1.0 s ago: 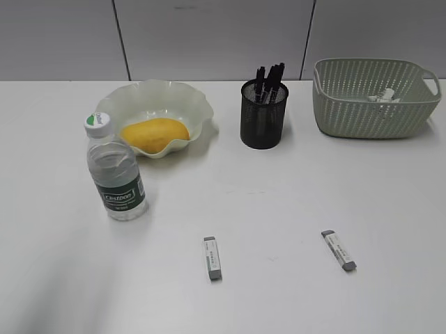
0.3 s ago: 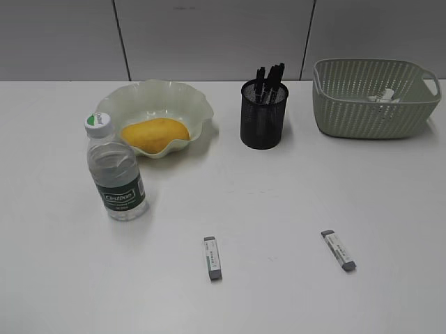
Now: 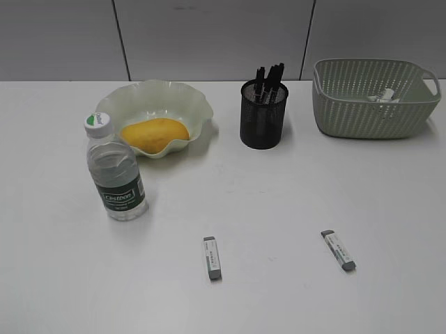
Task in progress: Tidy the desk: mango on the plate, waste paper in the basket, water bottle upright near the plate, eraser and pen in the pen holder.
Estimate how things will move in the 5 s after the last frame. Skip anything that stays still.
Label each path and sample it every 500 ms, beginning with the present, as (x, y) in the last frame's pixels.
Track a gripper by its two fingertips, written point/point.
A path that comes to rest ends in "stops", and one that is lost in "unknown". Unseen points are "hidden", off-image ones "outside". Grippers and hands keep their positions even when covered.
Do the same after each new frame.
grey and white eraser: (339, 250) (339, 250) (339, 250) (328, 224) hidden hidden hidden hidden hidden hidden hidden
robot's left gripper: outside outside outside outside outside outside outside outside outside (264, 209)/(284, 234) (204, 230)/(246, 245)
robot's right gripper: outside (390, 193)/(421, 180) (327, 232)/(356, 221) (325, 234)/(335, 230) (275, 4)/(286, 1) (257, 51)/(288, 44) (395, 161)/(424, 149) outside stops

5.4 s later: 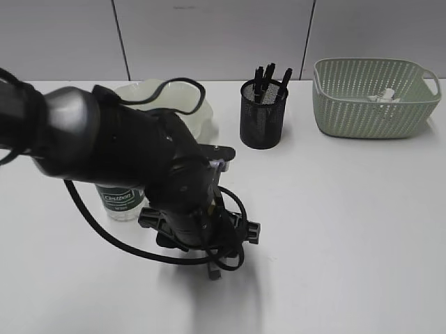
grey and white eraser: (213, 258) (237, 190) (273, 89) (269, 58) hidden hidden hidden hidden hidden hidden hidden
robot's left gripper: (192, 243)/(228, 248) (214, 244)/(223, 246) (281, 71)/(290, 73) (281, 54)/(288, 57) (256, 52)/(278, 59) (181, 50)/(203, 60) outside outside stops

